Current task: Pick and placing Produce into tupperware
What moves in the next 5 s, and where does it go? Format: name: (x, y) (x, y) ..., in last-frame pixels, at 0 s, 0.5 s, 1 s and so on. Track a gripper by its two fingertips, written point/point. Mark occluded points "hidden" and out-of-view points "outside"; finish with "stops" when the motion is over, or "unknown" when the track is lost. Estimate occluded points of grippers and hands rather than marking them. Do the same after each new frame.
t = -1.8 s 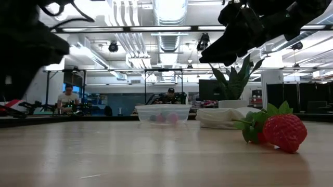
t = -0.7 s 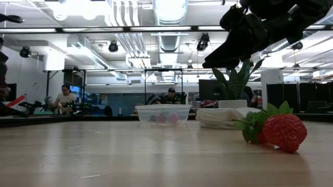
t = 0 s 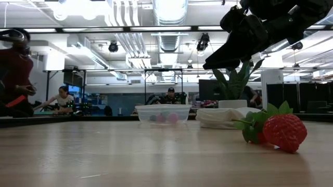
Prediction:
red toy strawberry with leaves: hidden hidden hidden (76, 43) (104, 15) (143, 1) (165, 1) hidden hidden hidden hidden
robot's left gripper: outside outside outside (38, 71)/(47, 65) (107, 10)/outside (146, 12)/(143, 2) outside outside outside outside outside
robot's right gripper: (205, 63)/(203, 68) (205, 63)/(203, 67) (205, 63)/(203, 67) (205, 63)/(203, 67) (205, 46)/(200, 53) outside/(194, 7) outside outside outside outside outside

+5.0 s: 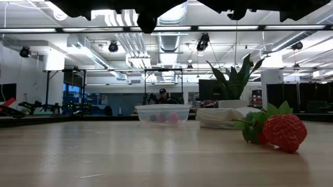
red toy strawberry with leaves: hidden (182, 1) (180, 6) (138, 87) (124, 133) (98, 138) (88, 138) (86, 138) (86, 138) (86, 138) (107, 95)
robot's left gripper: outside outside outside (178, 7)/outside (134, 73)/(128, 63) (117, 74)/(94, 53) (102, 97)/(55, 78) (112, 116)/(44, 111) (109, 137)/(45, 150) (100, 139)/(66, 146) (112, 104)/(85, 106)
robot's right gripper: outside outside outside (183, 22)/(183, 21) (187, 41)/(187, 41) (190, 42)/(190, 42) (191, 39)/(191, 39) stops

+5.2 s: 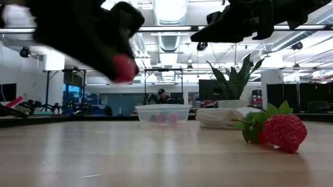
red toy strawberry with leaves: (120, 66) (152, 43) (159, 62) (158, 87) (157, 103) (158, 105) (151, 114) (149, 117) stops
robot's left gripper: (129, 73)/(112, 74) (159, 37)/(155, 40) (162, 61)/(160, 64) (157, 86)/(156, 88) (158, 106)/(157, 109) (159, 105)/(158, 107) (160, 104)/(159, 108) (163, 93)/(162, 96) (165, 44)/(166, 42) (165, 13)/(164, 7) outside
robot's right gripper: (191, 39)/(191, 39) (196, 26)/(196, 26) (196, 24)/(196, 24) (196, 24)/(196, 24) (196, 28)/(196, 28) (196, 28)/(196, 28) (196, 28)/(196, 28) (196, 28)/(196, 28) (201, 39)/(201, 39) (229, 42)/(229, 42) (250, 9)/(250, 9)

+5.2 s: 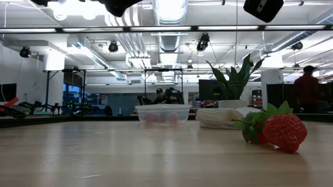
red toy strawberry with leaves: (284, 130) (284, 130) (284, 130) (284, 130) (284, 130) (284, 130) (284, 130) (284, 130) (284, 130) (284, 131) (289, 118)
robot's left gripper: outside outside (123, 9)/(116, 5) (126, 17)/(120, 16) stops
robot's right gripper: outside outside outside (298, 21)/(298, 21) (299, 41)/(330, 53) (269, 96)/(304, 98) (261, 117)/(302, 119) (261, 128)/(305, 130) (265, 129)/(302, 131) (270, 134)/(298, 136) (278, 134)/(301, 135)

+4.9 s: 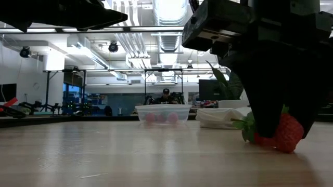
red toy strawberry with leaves: (285, 131) (300, 83) (298, 49) (232, 62) (190, 76) (176, 90) (170, 95) (171, 97) (171, 98) (172, 98) (174, 100)
robot's right gripper: (273, 134)/(296, 136) (317, 102)/outside (301, 48)/(317, 49) (226, 69)/(234, 69) (188, 74)/(193, 73) (172, 91)/(177, 90) (168, 94)/(173, 94) (168, 95)/(173, 94) (168, 99)/(172, 98) stops

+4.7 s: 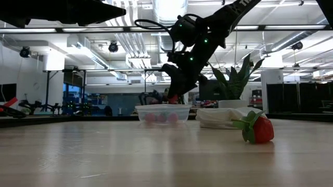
red toy strawberry with leaves: (173, 98) (174, 102) (175, 104) (171, 115) stops
robot's left gripper: (124, 12)/(121, 12) (124, 12)/(121, 12) (124, 12)/(121, 12) (124, 12)/(121, 12) (124, 12)/(121, 11) (124, 38)/(124, 28) (69, 100)/(79, 88) outside outside outside outside
robot's right gripper: (169, 97)/(174, 98) (171, 101)/(175, 101) (170, 103)/(175, 103) (169, 103)/(176, 103) (167, 81)/(175, 83) (175, 58)/(180, 62) (180, 56)/(183, 59) (180, 54)/(183, 57) (180, 54)/(183, 57) (181, 55)/(183, 58) (182, 57)/(185, 60)

